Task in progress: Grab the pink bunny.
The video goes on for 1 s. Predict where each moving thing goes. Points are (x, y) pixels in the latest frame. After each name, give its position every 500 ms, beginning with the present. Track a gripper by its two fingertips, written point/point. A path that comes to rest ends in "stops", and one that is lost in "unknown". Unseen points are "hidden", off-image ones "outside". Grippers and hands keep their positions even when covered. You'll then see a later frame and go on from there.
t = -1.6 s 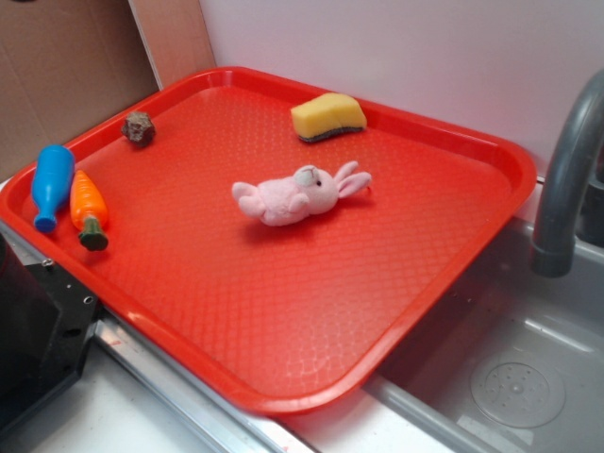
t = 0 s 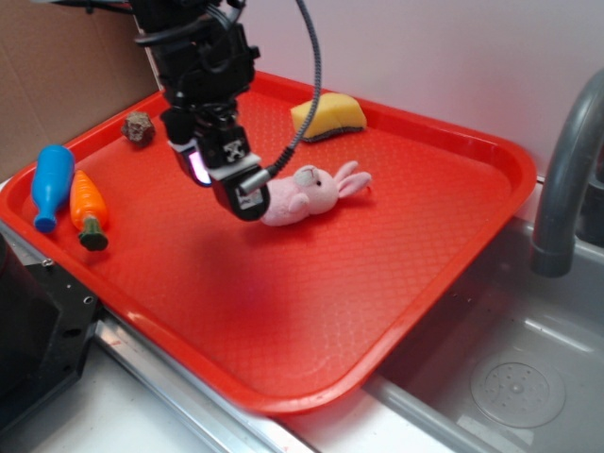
robot's right gripper: (222, 184)/(257, 206) (233, 135)/(269, 169) (304, 198)/(329, 231)

